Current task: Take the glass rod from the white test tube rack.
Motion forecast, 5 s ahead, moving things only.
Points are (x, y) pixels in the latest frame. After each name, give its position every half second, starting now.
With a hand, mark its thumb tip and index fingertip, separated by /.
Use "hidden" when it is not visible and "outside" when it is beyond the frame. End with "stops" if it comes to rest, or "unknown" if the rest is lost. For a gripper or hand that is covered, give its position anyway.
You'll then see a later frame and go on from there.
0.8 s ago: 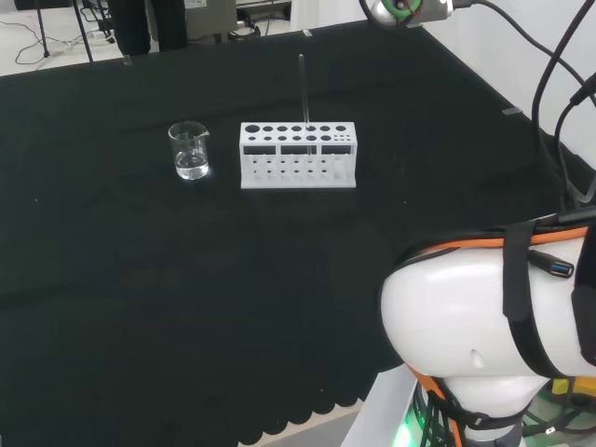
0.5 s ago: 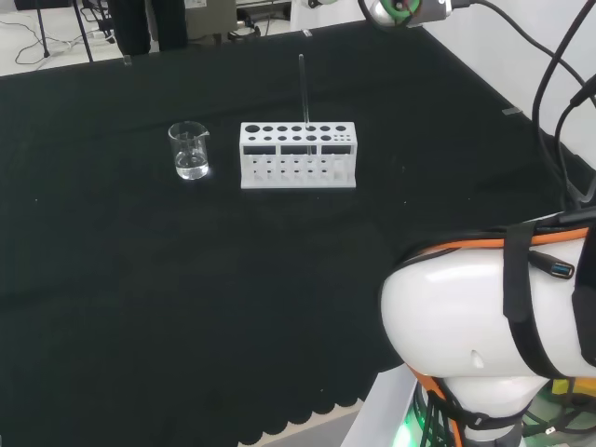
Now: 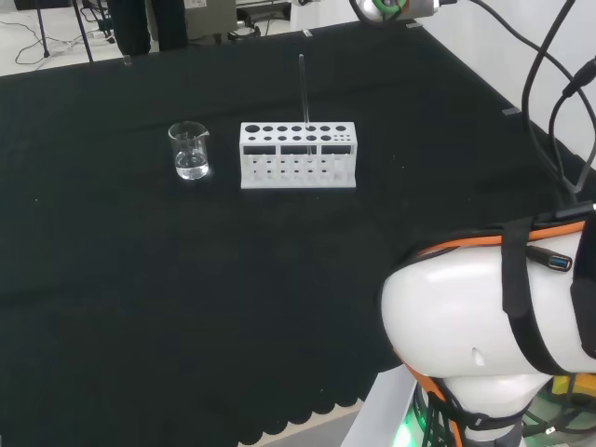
white robot hand: outside outside outside outside outside outside outside outside (281, 24)/(296, 3) (280, 41)/(291, 11) (283, 56)/(293, 27)

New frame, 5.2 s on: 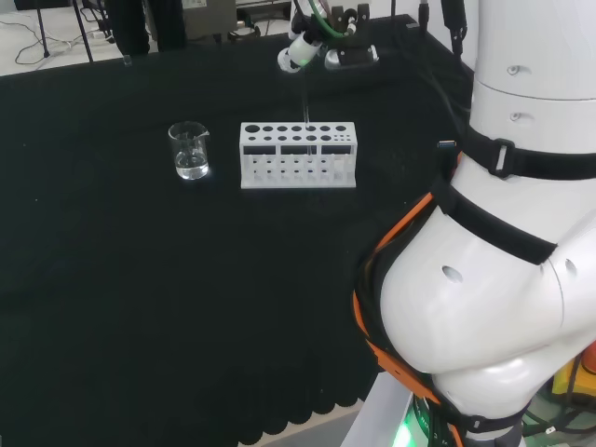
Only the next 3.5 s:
glass rod: (305, 111) (305, 111) (305, 111) (304, 111) (301, 112) (301, 89) (303, 61) (304, 45)
white robot hand: (285, 61)/(295, 34) (287, 65)/(297, 40) (290, 69)/(298, 46) (291, 71)/(298, 52) (289, 71)/(297, 60) (291, 50)/(301, 43) (294, 25)/(305, 20) (296, 9)/(308, 7)

